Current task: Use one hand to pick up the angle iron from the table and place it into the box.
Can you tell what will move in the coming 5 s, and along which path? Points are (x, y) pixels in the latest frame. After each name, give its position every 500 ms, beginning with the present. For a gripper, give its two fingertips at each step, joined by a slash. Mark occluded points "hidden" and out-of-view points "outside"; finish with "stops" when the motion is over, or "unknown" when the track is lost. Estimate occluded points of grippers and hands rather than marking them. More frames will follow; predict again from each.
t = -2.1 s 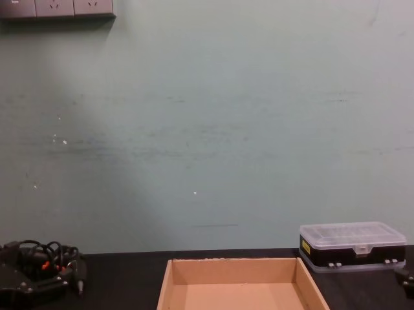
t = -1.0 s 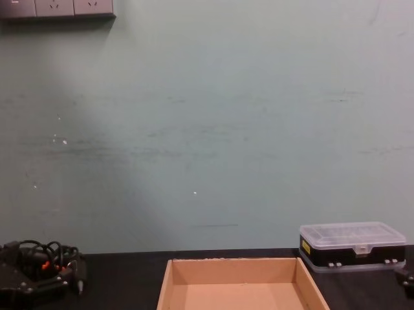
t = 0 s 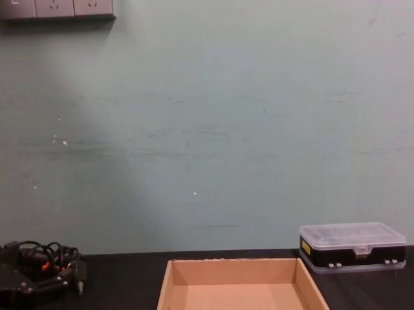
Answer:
silver angle iron: hidden hidden hidden hidden hidden hidden hidden hidden hidden (347, 201) (277, 199)
right gripper: outside outside outside outside outside outside outside outside outside (327, 201)/(349, 193) (258, 202)/(277, 193)

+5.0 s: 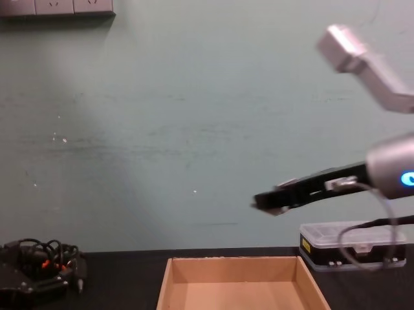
silver angle iron: (277, 199) (243, 244) (237, 268) (235, 284) (235, 296) stops
right gripper: (258, 202)/(277, 193) (228, 246)/(244, 236) (220, 275)/(235, 263) (215, 283)/(235, 267) (212, 286)/(237, 267) (247, 267)/(272, 247) (282, 248)/(306, 228) (303, 237)/(327, 216) outside outside outside

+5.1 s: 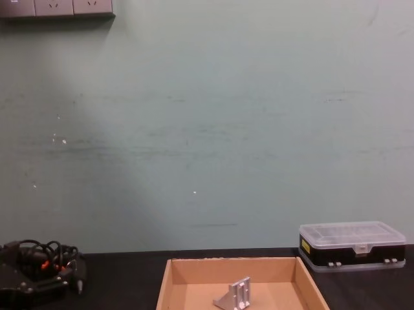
silver angle iron: hidden hidden hidden hidden hidden hidden (287, 255) (272, 250) (272, 271) (277, 280) (284, 289)
right gripper: outside outside outside outside outside outside (285, 253)/(287, 236) (263, 245)/(274, 235) (262, 268)/(274, 256) (263, 272)/(277, 258) (260, 269)/(278, 252)

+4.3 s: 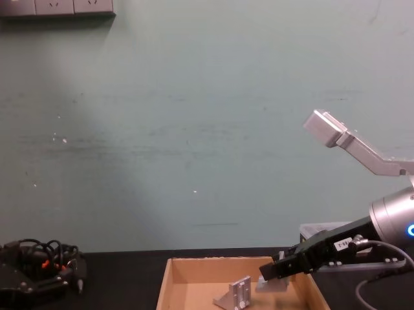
silver angle iron: (274, 276) (281, 285) (288, 295) (292, 300) stops
right gripper: (264, 273)/(276, 260) (261, 270)/(277, 255) (259, 268)/(279, 249) (256, 256)/(277, 236) (275, 287)/(293, 265) (285, 303)/(307, 295) (285, 309)/(305, 309) outside outside outside outside

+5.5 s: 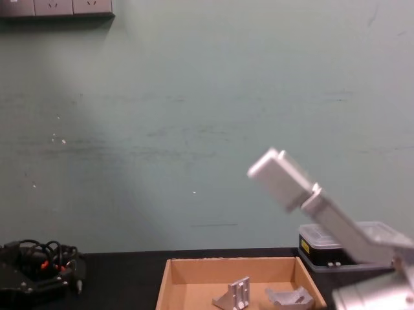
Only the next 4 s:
silver angle iron: hidden (195, 255) (215, 272) (226, 299) (226, 308) hidden hidden hidden hidden
right gripper: outside (182, 250)/(197, 234) (201, 269)/(216, 253) (211, 296)/(226, 279) (209, 309)/(225, 293) (208, 305)/(227, 289) (209, 282)/(231, 263) (210, 258)/(235, 237) (211, 244)/(238, 222)

